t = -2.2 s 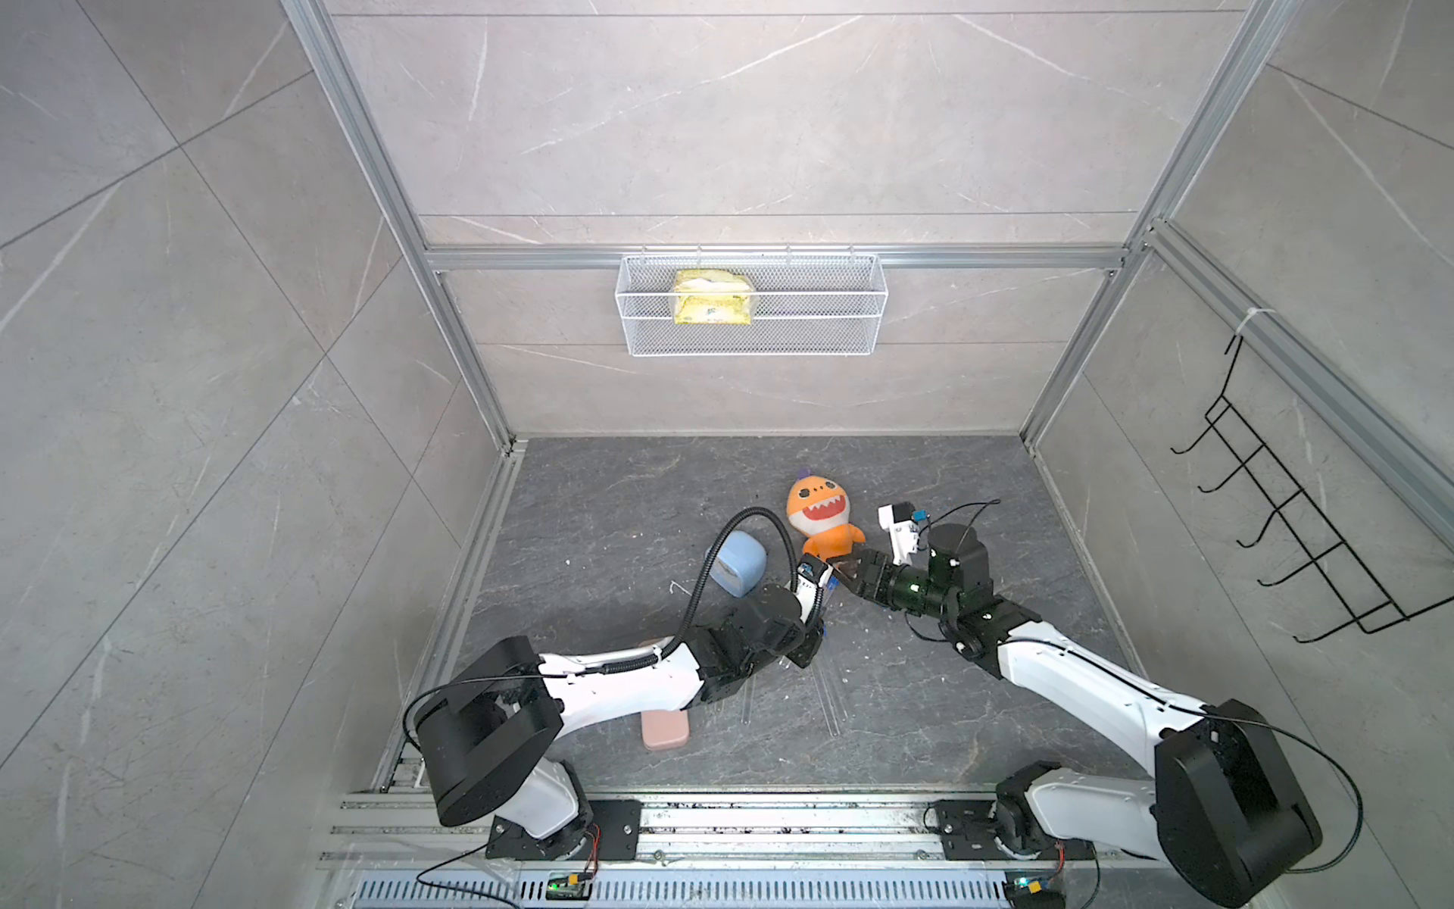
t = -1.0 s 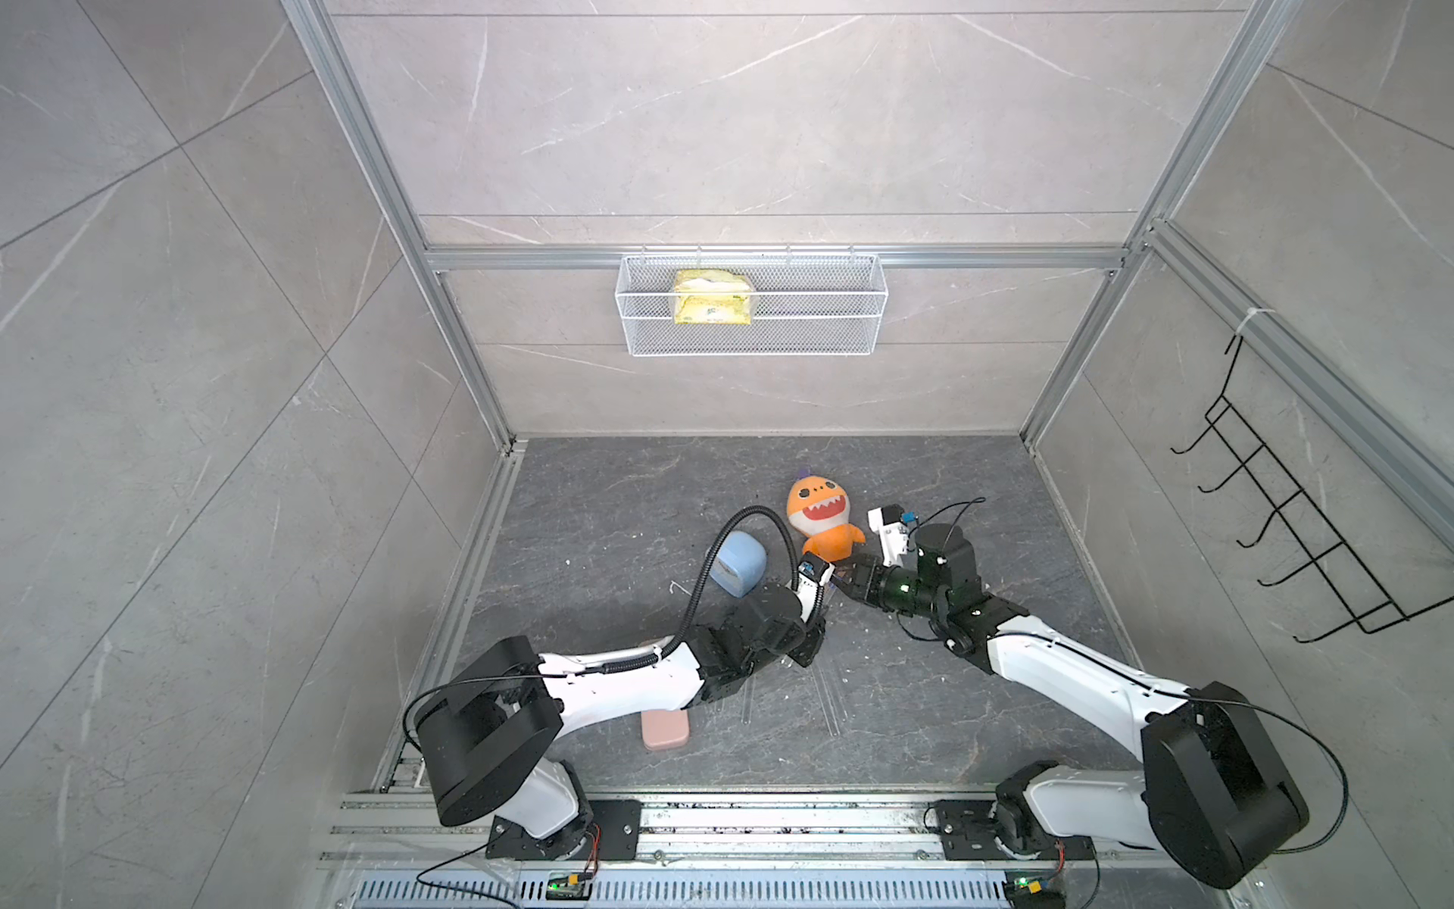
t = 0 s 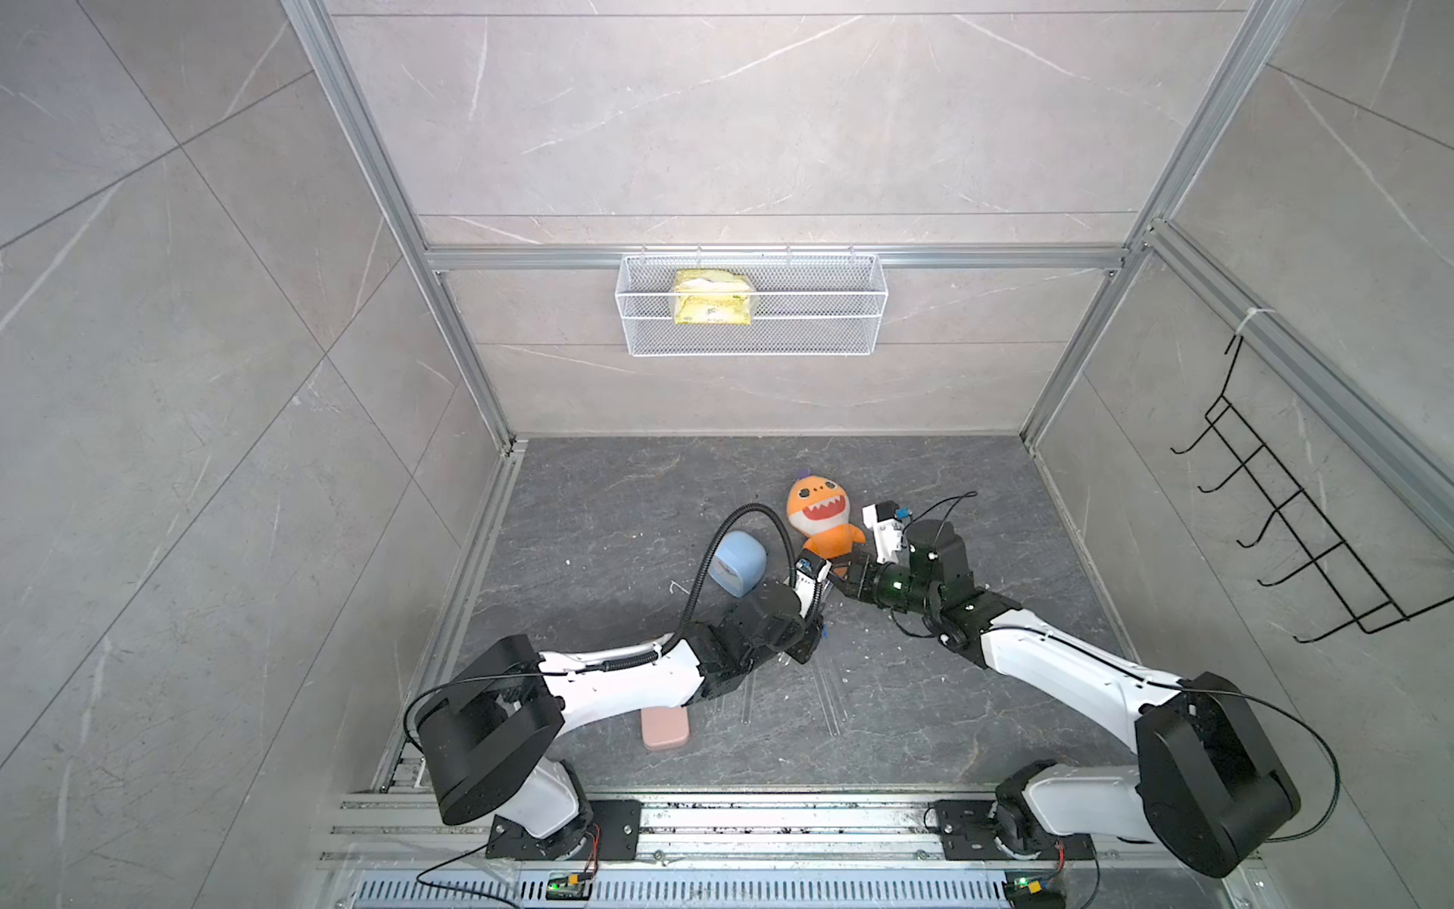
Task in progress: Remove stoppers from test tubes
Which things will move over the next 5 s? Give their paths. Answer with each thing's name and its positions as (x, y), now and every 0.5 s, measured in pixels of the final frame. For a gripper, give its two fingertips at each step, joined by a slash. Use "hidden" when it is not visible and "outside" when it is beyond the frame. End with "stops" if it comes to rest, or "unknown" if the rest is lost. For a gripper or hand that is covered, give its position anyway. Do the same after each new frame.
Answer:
clear test tube: (804, 618) (804, 618) (789, 632) (778, 653) (770, 668) (763, 670) (761, 670) (761, 670) (761, 670) (761, 670) hidden
blue stopper: (832, 573) (832, 571) hidden hidden hidden hidden hidden hidden hidden hidden (881, 579)
robot's left gripper: (818, 604)/(823, 608) (819, 604)/(825, 607) (803, 617)/(809, 621) (780, 623)/(787, 626) (783, 650)/(789, 651) (763, 652)/(771, 653) (758, 654)/(776, 655) (766, 622)/(790, 625) (764, 611)/(789, 615) (764, 612)/(790, 616) (786, 627)/(808, 631)
robot's right gripper: (820, 566)/(825, 567) (823, 564)/(828, 565) (843, 542)/(847, 544) (872, 540)/(877, 542) (885, 549)/(892, 551) (887, 570)/(893, 572) (886, 570)/(893, 572) (883, 576)/(889, 578) (879, 573)/(885, 575) (874, 571)/(889, 577) (903, 526)/(924, 534)

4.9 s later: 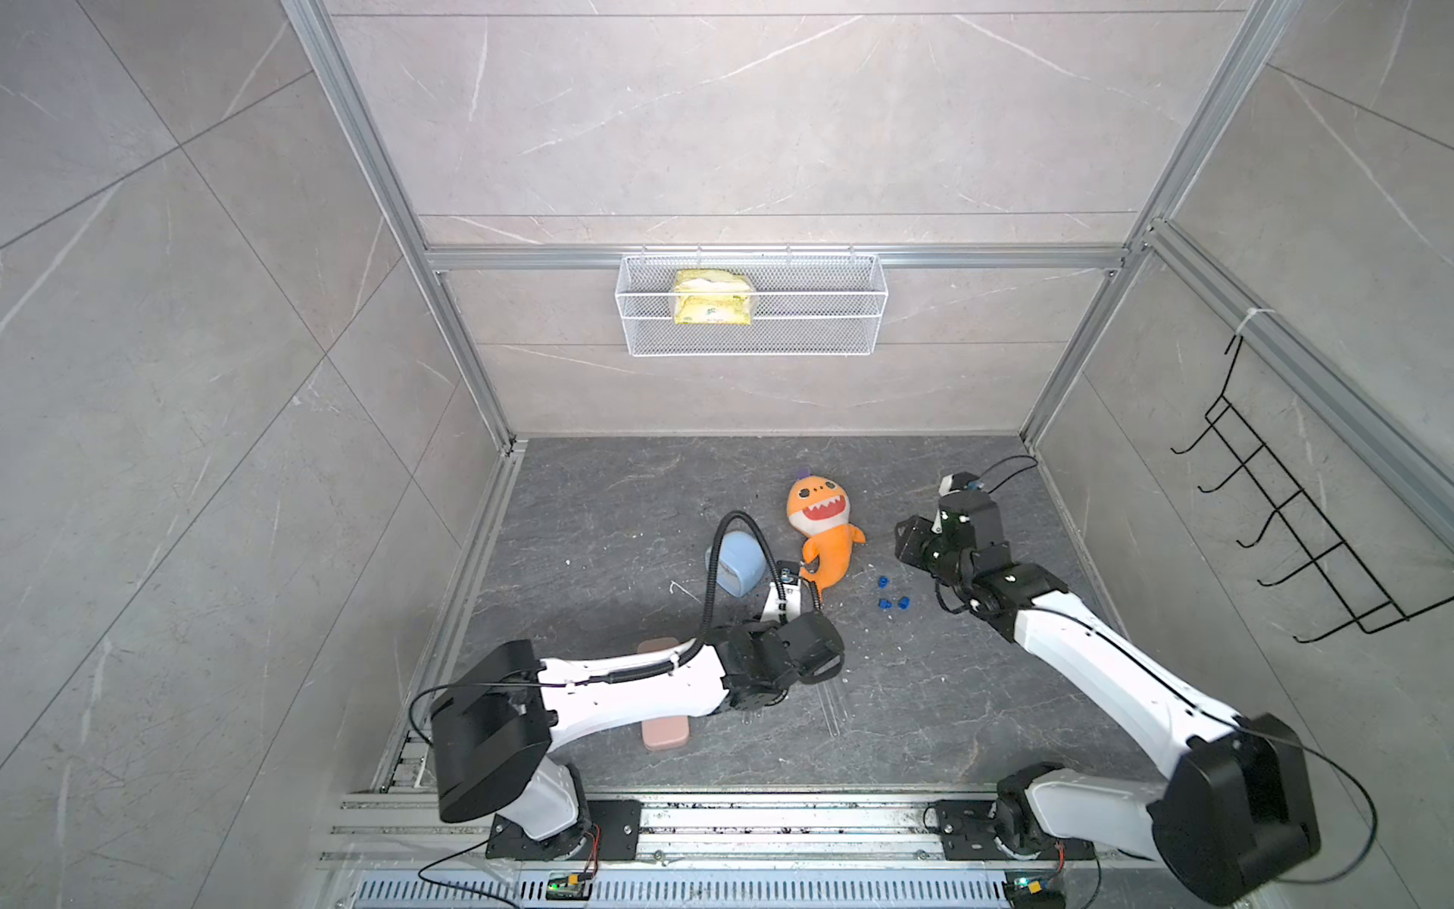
clear test tube: (822, 686) hidden (822, 686) (822, 686) (807, 690) (793, 693) (788, 695) (791, 695) (795, 679) (790, 647) (787, 621)
robot's left gripper: (777, 624)/(799, 627) (809, 661)/(830, 661) (800, 661)/(816, 659) (803, 667)/(816, 665) (800, 670)/(809, 669) (784, 676)/(794, 676) (776, 680)/(793, 680) (785, 681)/(792, 681) (798, 647)/(805, 647) (809, 611)/(816, 613) (807, 587)/(814, 589)
robot's right gripper: (897, 527)/(917, 535) (919, 550)/(941, 558) (915, 558)/(938, 565) (911, 559)/(934, 567) (909, 558)/(932, 565) (909, 558)/(932, 566) (905, 563)/(929, 571) (903, 565)/(927, 573) (897, 561)/(921, 569) (898, 548)/(922, 555) (891, 536)/(913, 542)

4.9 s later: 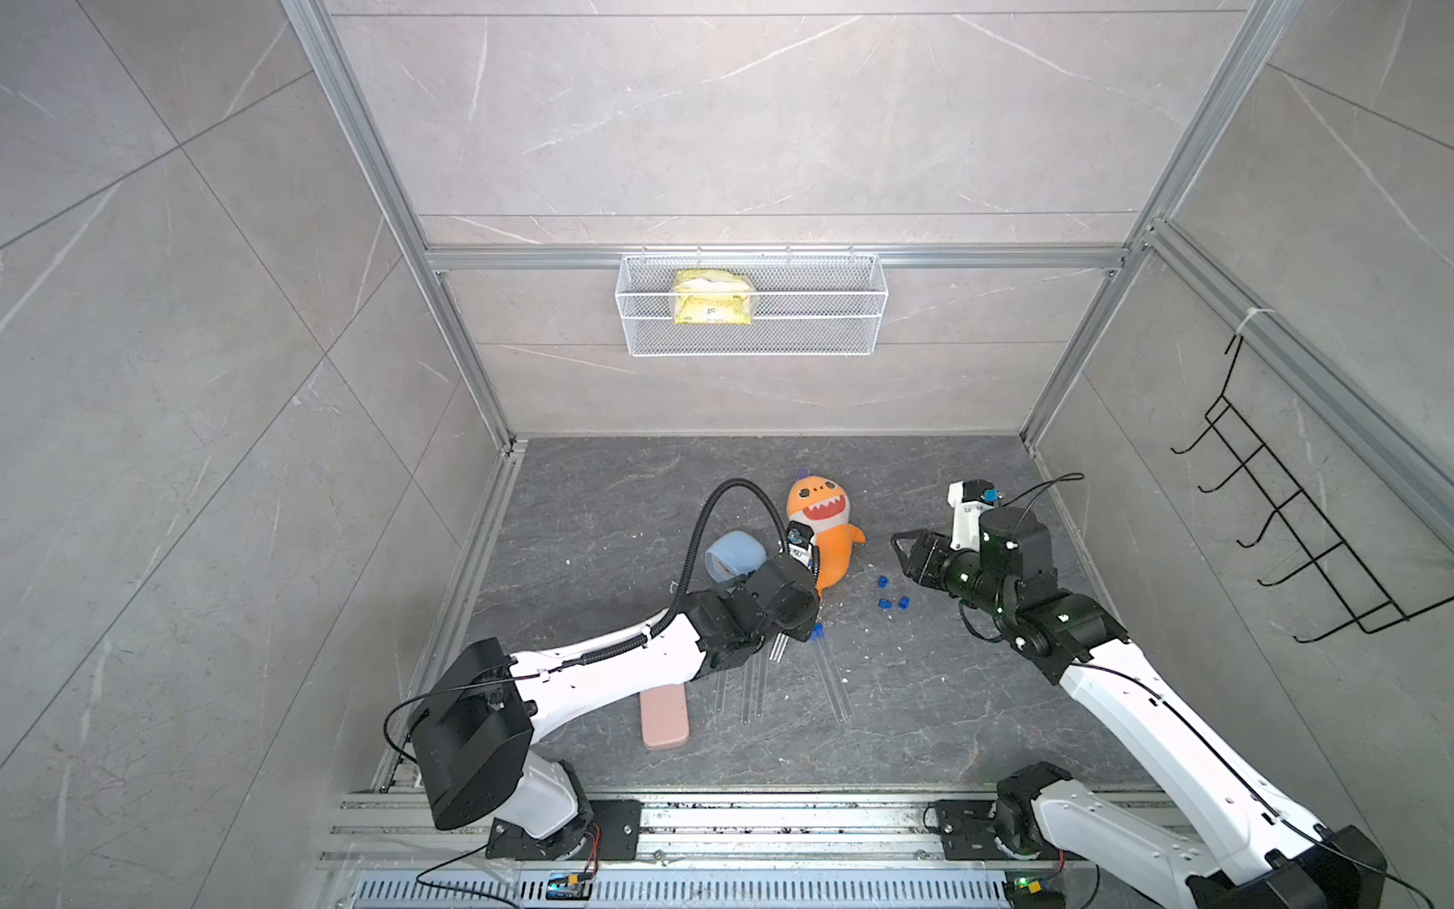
robot's right gripper: (893, 538)/(916, 544) (875, 534)/(892, 540) (835, 548)/(848, 554) (822, 552)/(834, 557) stops

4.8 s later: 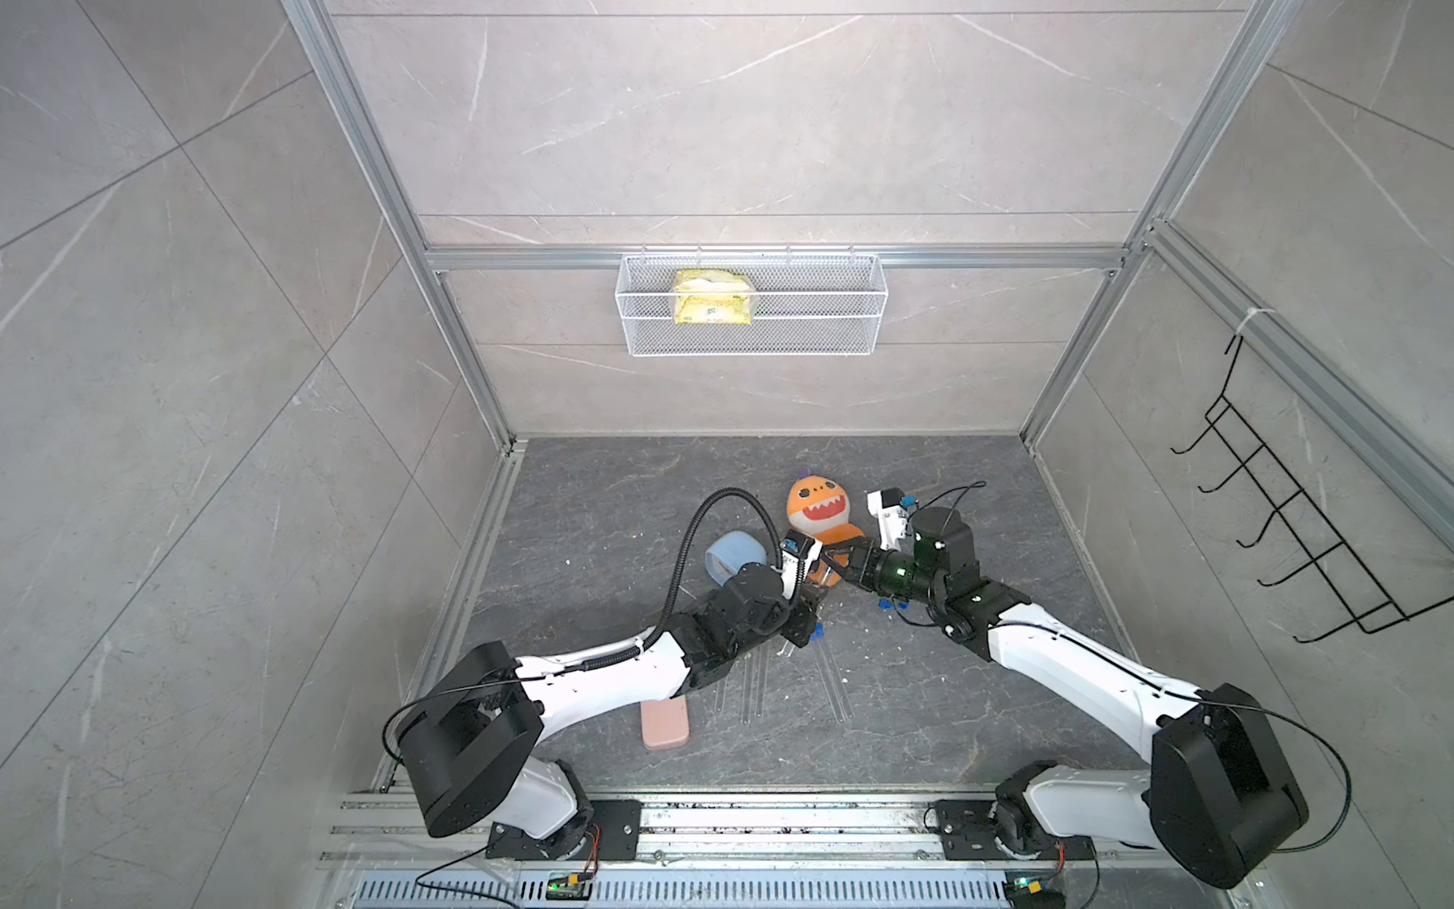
clear test tube: (797, 609) (784, 618) (734, 623) (695, 650) (709, 655) (724, 661) stops
robot's left gripper: (817, 585)/(823, 589) (797, 598)/(802, 601) (746, 589)/(753, 592) (693, 621)/(699, 621) (699, 625)/(706, 625) (693, 628)/(710, 627) (690, 605)/(717, 603) (699, 591)/(727, 591) (697, 591)/(725, 592) (698, 594)/(727, 595) (777, 598)/(803, 601)
robot's right gripper: (821, 550)/(825, 552) (837, 526)/(841, 529) (859, 525)/(864, 527) (865, 534)/(871, 535) (875, 541)/(880, 543) (883, 558)/(888, 560) (899, 562)/(905, 565) (907, 568)/(913, 571) (904, 570)/(914, 576) (904, 548)/(925, 560) (925, 534)/(948, 547)

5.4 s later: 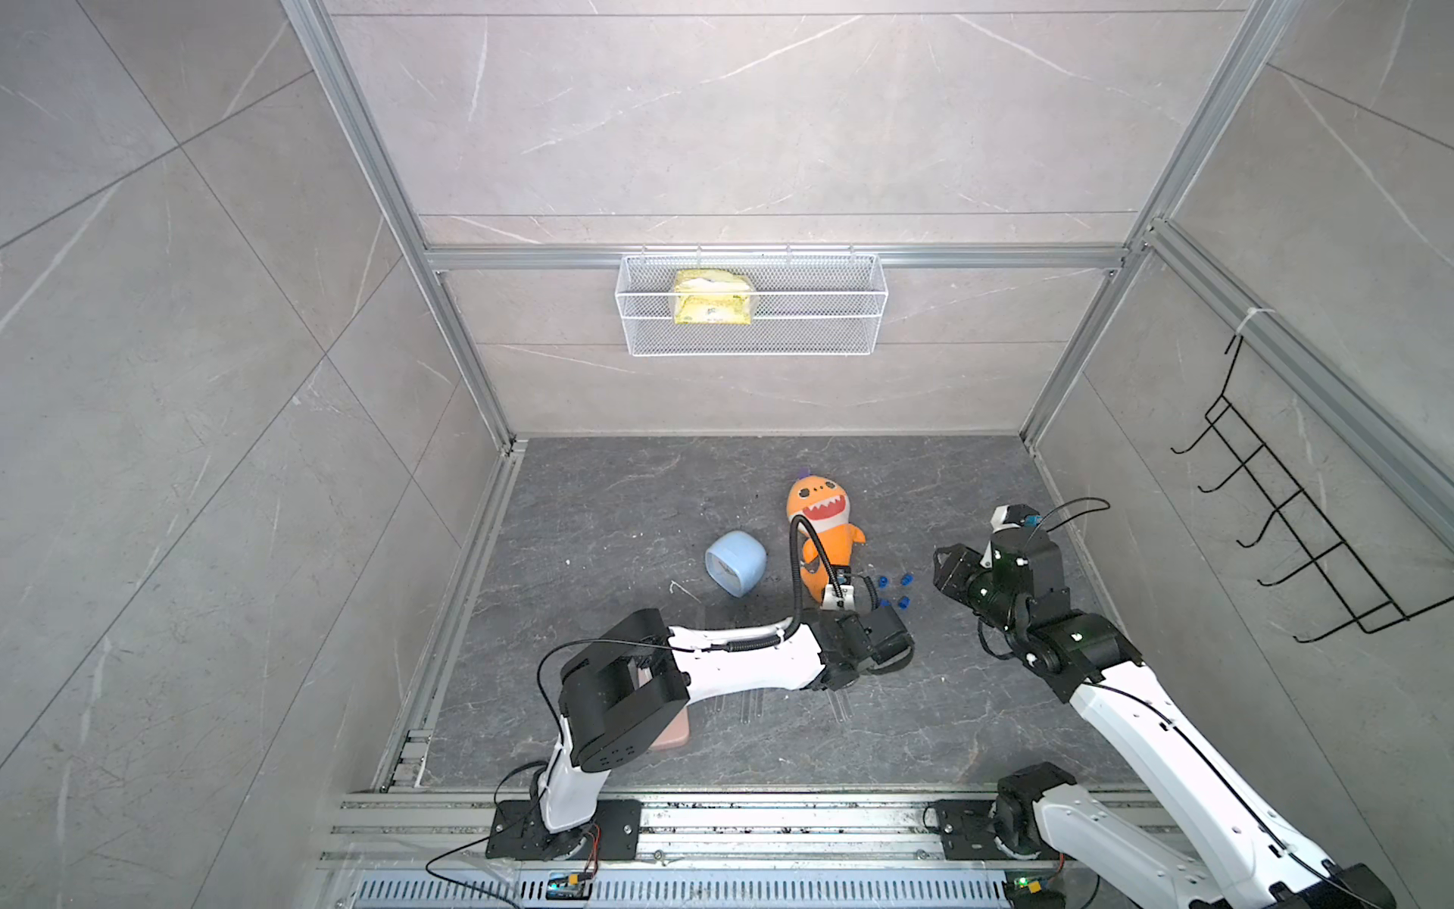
clear test tube: (827, 675) (827, 675) (827, 675) (825, 675) (817, 677) (809, 679) (807, 679) (799, 661) (800, 642) (804, 626) (807, 620)
robot's left gripper: (823, 636)/(849, 637) (810, 647)/(834, 646) (810, 653)/(830, 650) (809, 656)/(825, 654) (809, 659)/(818, 657) (800, 663)/(807, 662) (799, 665)/(806, 664) (795, 647)/(801, 647) (798, 612)/(804, 615) (815, 606)/(821, 610) (822, 605)/(828, 609)
robot's right gripper: (936, 553)/(960, 565) (934, 557)/(959, 568) (929, 564)/(954, 575) (927, 566)/(951, 577) (924, 567)/(949, 578) (923, 568)/(948, 579) (920, 569)/(945, 580) (906, 566)/(929, 576) (868, 547)/(883, 551) (830, 562)/(844, 566) (821, 568)/(832, 572)

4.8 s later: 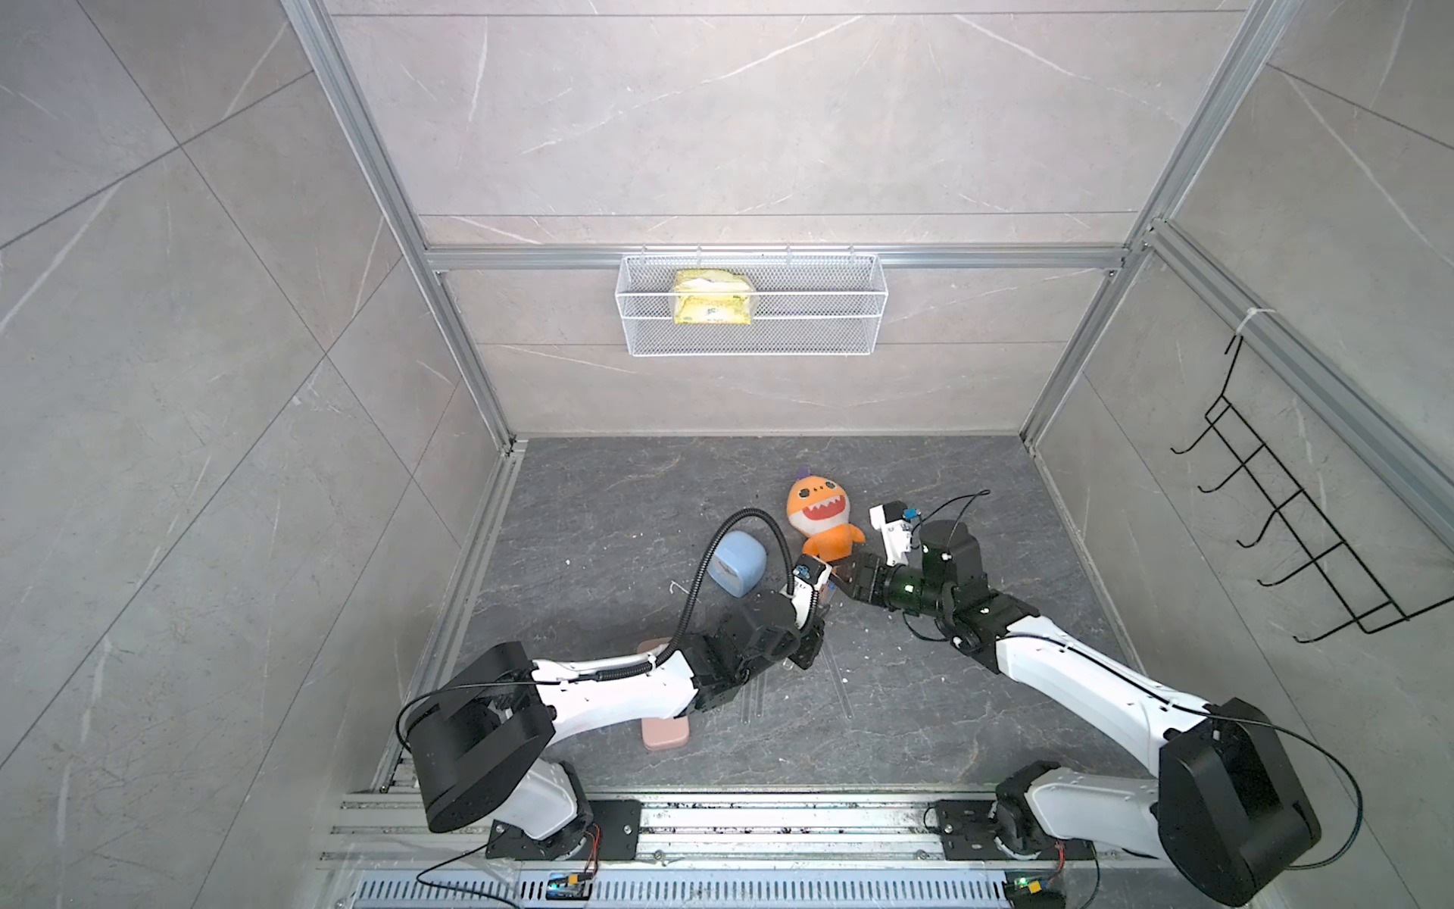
clear test tube: (807, 620) (807, 620) (807, 620) (807, 620) (807, 620) (807, 620) (807, 620) (792, 622) (771, 624) (750, 627) (722, 611)
robot's left gripper: (821, 604)/(827, 608) (822, 607)/(827, 611) (823, 606)/(828, 610) (823, 606)/(829, 610) (823, 606)/(828, 610) (822, 602)/(827, 606) (824, 601)/(829, 605) (825, 602)/(830, 605) (803, 620)/(808, 623) (773, 612)/(778, 615) (645, 569)/(651, 568)
robot's right gripper: (823, 567)/(836, 571) (822, 567)/(829, 569) (819, 571)/(824, 572) (820, 570)/(825, 571) (821, 568)/(826, 569) (822, 566)/(827, 567) (825, 564)/(830, 565) (827, 564)/(831, 565) (839, 550)/(844, 551) (864, 536)/(869, 537) (873, 538)/(878, 540)

